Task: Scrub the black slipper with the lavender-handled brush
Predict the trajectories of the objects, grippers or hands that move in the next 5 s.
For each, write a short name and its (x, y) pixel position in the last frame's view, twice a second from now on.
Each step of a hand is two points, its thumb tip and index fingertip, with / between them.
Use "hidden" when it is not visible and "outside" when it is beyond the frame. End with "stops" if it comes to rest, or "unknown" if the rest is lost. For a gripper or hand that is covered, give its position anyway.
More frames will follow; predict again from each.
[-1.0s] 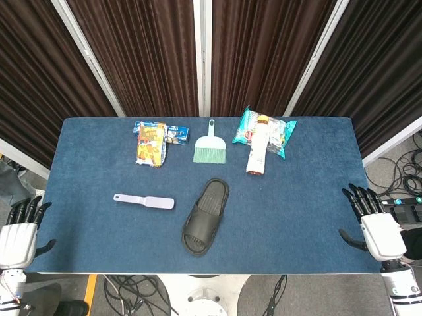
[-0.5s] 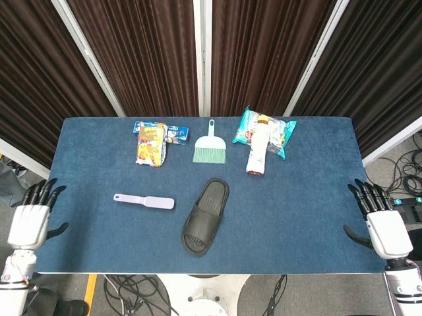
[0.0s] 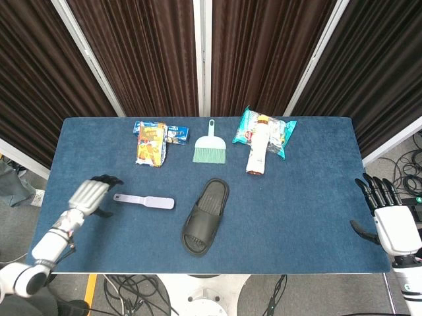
lavender-handled brush: (144, 201) (144, 201) (144, 201) (144, 203) (145, 204) (147, 200) (148, 209) (158, 225) (174, 220) (179, 221) (181, 231)
left robot hand: (113, 214)/(123, 183) (126, 214)/(137, 189) (130, 216)/(139, 196) (133, 221)/(141, 199) (141, 219)/(145, 201) (150, 213)/(147, 196) (147, 219)/(148, 204) (155, 233)/(158, 219) (169, 226)/(173, 213) (172, 225)/(177, 215) (174, 234)/(180, 223)
right robot hand: (350, 221)/(355, 179) (352, 222)/(357, 180) (353, 224)/(358, 182) (353, 224)/(359, 182) (355, 224)/(361, 182) (337, 223)/(336, 183) (279, 220)/(257, 188) (237, 212)/(208, 188) (224, 207)/(201, 190) stops

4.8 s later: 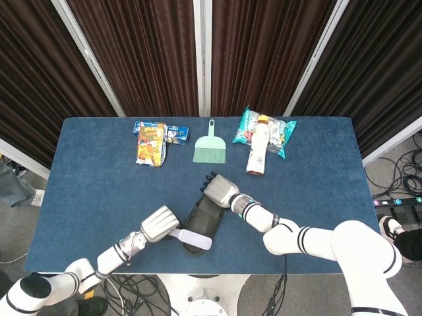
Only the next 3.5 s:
lavender-handled brush: (181, 234) (181, 225) (181, 229) (181, 222) (176, 221) (166, 222) (152, 205) (148, 204)
left robot hand: (173, 237)/(179, 227) (175, 229)/(181, 218) (174, 232)/(180, 221) (174, 227)/(180, 215) (170, 227)/(176, 215) (160, 228)/(164, 216) (146, 213)/(149, 198) (117, 211)/(125, 173)
right robot hand: (222, 207)/(201, 190) (222, 207)/(201, 190) (222, 207)/(200, 190) (222, 207)/(201, 190) (223, 208)/(200, 189) (226, 208)/(200, 185) (254, 198)/(228, 166) (302, 204)/(288, 163)

